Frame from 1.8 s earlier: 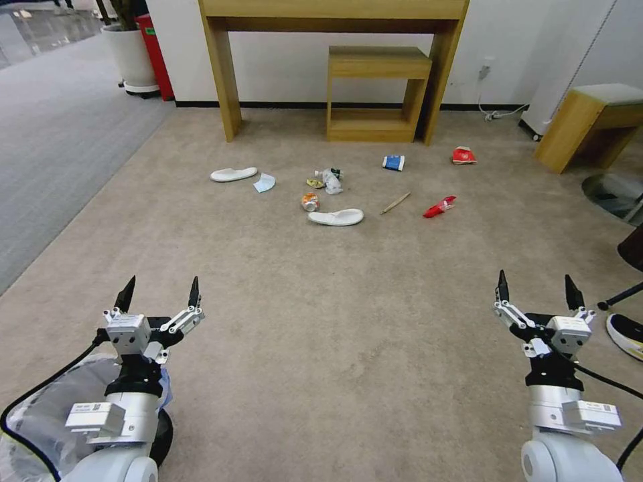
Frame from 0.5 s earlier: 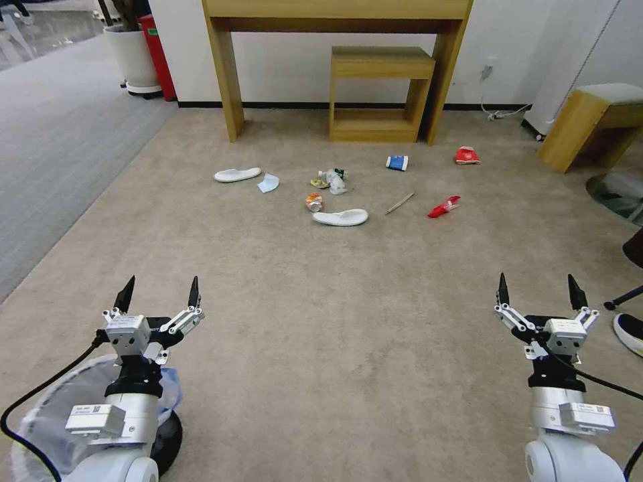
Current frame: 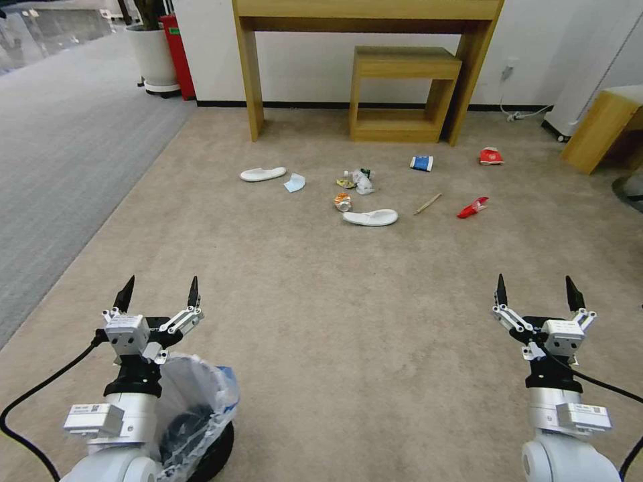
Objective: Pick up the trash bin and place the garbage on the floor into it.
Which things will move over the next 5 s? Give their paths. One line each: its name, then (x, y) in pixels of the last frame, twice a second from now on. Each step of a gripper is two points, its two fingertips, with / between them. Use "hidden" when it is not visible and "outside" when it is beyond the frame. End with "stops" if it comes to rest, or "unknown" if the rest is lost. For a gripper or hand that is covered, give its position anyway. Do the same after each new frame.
robot's left gripper: (138, 282)/(198, 281) (130, 284)/(191, 283) (117, 347)/(176, 339) (94, 369)/(155, 366) (100, 376)/(160, 379) (99, 390)/(157, 392) (99, 395)/(154, 398) (99, 396)/(151, 401) (88, 390)/(138, 400) (84, 389)/(131, 402) (91, 393)/(136, 407)
robot's right gripper: (568, 280)/(501, 277) (569, 279)/(502, 277) (580, 272)/(511, 269) (579, 268)/(511, 264) (582, 268)/(514, 264) (582, 269)/(514, 264) (579, 272)/(512, 267) (577, 274)/(511, 269) stops

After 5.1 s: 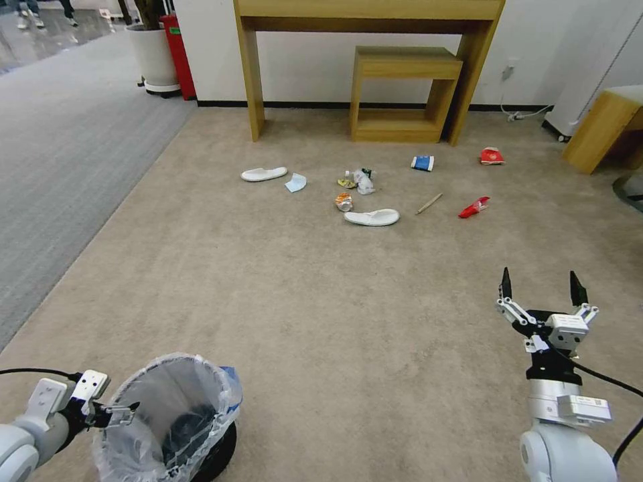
black trash bin with plastic liner: (167, 423) (167, 423) (165, 418) (170, 414) (184, 382) (196, 343) (177, 315) (132, 333) (137, 343) (143, 352) (140, 355)
robot's left gripper: (93, 394)/(138, 407) (105, 397)/(136, 405) (119, 403)/(126, 405) (125, 403)/(128, 404) (145, 368)/(147, 367) (149, 341)/(150, 340) (118, 328)/(119, 327) (79, 339)/(80, 337) (81, 357)/(83, 356) (87, 355)/(88, 354) (83, 352)/(85, 350)
robot's right gripper: (573, 275)/(506, 271) (569, 276)/(504, 272) (566, 274)/(501, 272) (567, 273)/(501, 271) (566, 271)/(500, 269) (563, 272)/(498, 270) (559, 274)/(496, 271) (550, 277)/(490, 273) (546, 277)/(486, 273) stops

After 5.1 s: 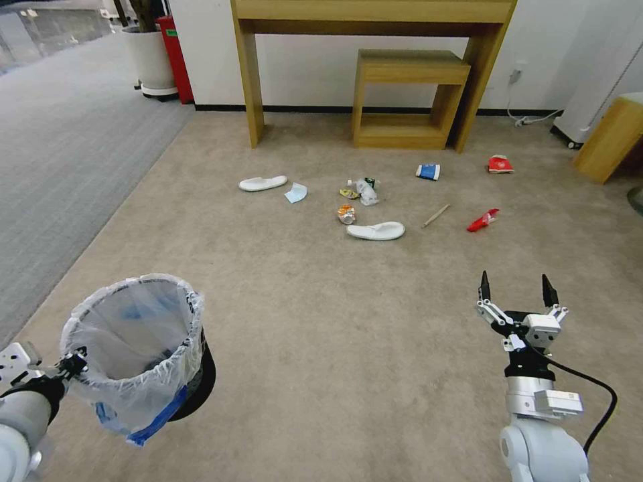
white slipper: (376, 231) (379, 240) (385, 252) (394, 265) (406, 282) (420, 306) (434, 331) (454, 380) (478, 447) (482, 460) (482, 460)
crushed orange can: (347, 214) (348, 222) (353, 233) (360, 244) (368, 260) (379, 281) (390, 303) (404, 345) (420, 405) (423, 414) (423, 414)
robot's right gripper: (544, 278)/(485, 274) (545, 277)/(485, 273) (546, 276)/(486, 273) (544, 277)/(484, 273) (545, 277)/(485, 273) (548, 276)/(487, 272) (548, 275)/(488, 272) (548, 275)/(487, 271) (548, 276)/(488, 272) (546, 279)/(486, 275) (538, 302)/(485, 292)

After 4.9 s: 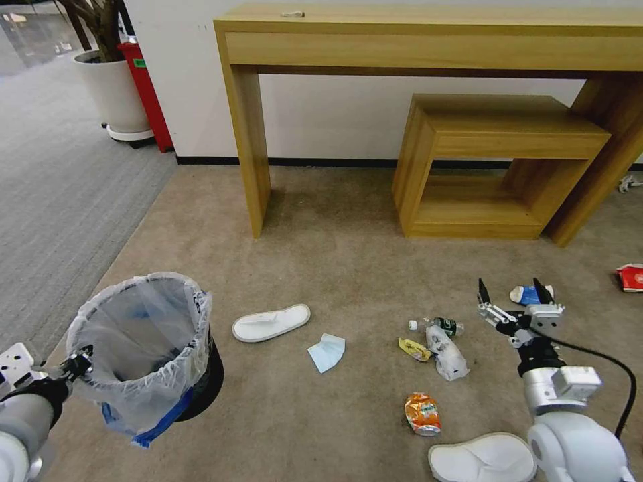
black trash bin with plastic liner: (146, 355) (147, 352) (150, 354) (150, 358) (150, 359) (149, 359) (148, 359) (150, 359) (151, 359) (164, 356) (186, 367)
white slipper: (482, 460) (482, 460) (482, 460) (482, 460) (482, 460) (482, 460) (482, 460) (482, 460) (487, 458) (497, 397) (435, 284)
robot's left gripper: (90, 351)/(92, 349) (91, 347)/(93, 346) (95, 349)/(97, 348) (96, 353)/(98, 352) (96, 353)/(98, 352) (95, 354)/(97, 353) (93, 355)/(95, 353) (96, 353)/(98, 352) (97, 353)/(99, 352) (111, 347)/(113, 346) (137, 354)/(138, 353)
robot's right gripper: (537, 287)/(482, 285) (512, 374)/(474, 339) (516, 419)/(483, 372) (515, 432)/(486, 383) (516, 448)/(485, 402) (513, 471)/(479, 426) outside/(478, 442) (508, 471)/(494, 452) (507, 457)/(507, 456) (520, 398)/(520, 398) (458, 280)/(458, 279)

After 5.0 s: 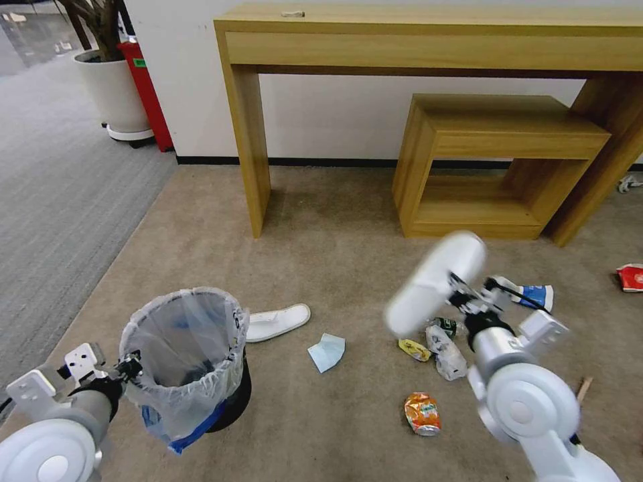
black trash bin with plastic liner: (186, 367) (197, 374) (208, 370) (210, 368) (211, 367) (207, 365) (203, 362) (197, 361) (190, 362) (184, 367) (182, 371)
white slipper: (435, 284) (360, 234) (285, 247) (242, 268) (208, 290) (211, 313) (213, 337) (209, 346) (202, 347) (197, 352) (195, 354)
robot's left gripper: (137, 354)/(138, 353) (151, 361)/(152, 360) (162, 357)/(164, 356) (169, 356)/(170, 355) (164, 354)/(165, 353) (157, 352)/(159, 351) (151, 350)/(152, 349) (152, 352)/(153, 351) (133, 353)/(135, 352) (133, 357)/(134, 356) (131, 361)/(132, 359)
robot's right gripper: (458, 280)/(458, 279) (376, 225)/(376, 225) (291, 236)/(291, 236) (219, 250)/(219, 250) (219, 263)/(207, 275) (278, 231)/(245, 246) (444, 281)/(400, 275) (482, 344)/(434, 335) (427, 323)/(392, 347) (410, 351)/(411, 399) (421, 370)/(429, 416)

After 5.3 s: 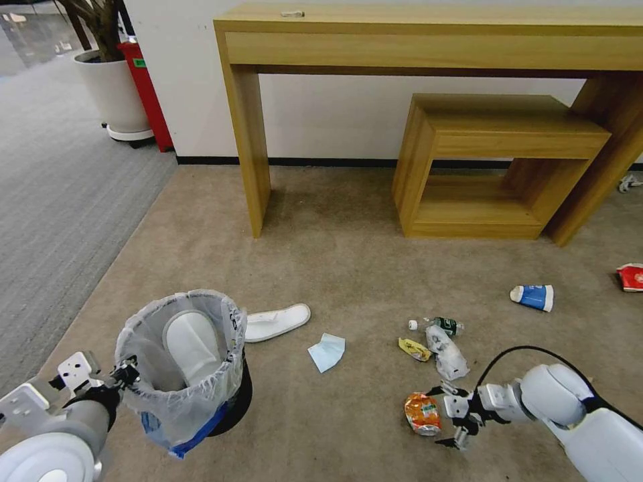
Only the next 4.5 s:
black trash bin with plastic liner: (184, 371) (185, 372) (186, 373) (187, 375) (189, 375) (197, 378) (207, 377) (210, 370) (211, 366) (193, 358)
white slipper: (196, 354) (197, 354) (198, 356) (200, 356) (202, 357) (209, 360) (219, 359) (222, 353) (222, 349) (207, 342)
crushed orange can: (423, 414) (423, 414) (422, 414) (419, 413) (411, 398) (369, 329) (282, 290) (235, 322) hidden hidden
robot's left gripper: (134, 361)/(136, 360) (136, 360)/(137, 359) (137, 361)/(138, 360) (138, 362)/(139, 361) (140, 362)/(142, 361) (151, 364)/(152, 363) (160, 363)/(162, 362) (162, 355)/(164, 354) (165, 350)/(166, 349) (146, 345)/(147, 344)
robot's right gripper: (428, 395)/(438, 442) (430, 404)/(436, 447) (429, 418)/(432, 441) (422, 417)/(425, 435) (425, 418)/(426, 423) (364, 337)/(363, 342) (281, 306)/(280, 311) (207, 318)/(206, 324) (220, 315)/(212, 346) (359, 235)/(327, 255)

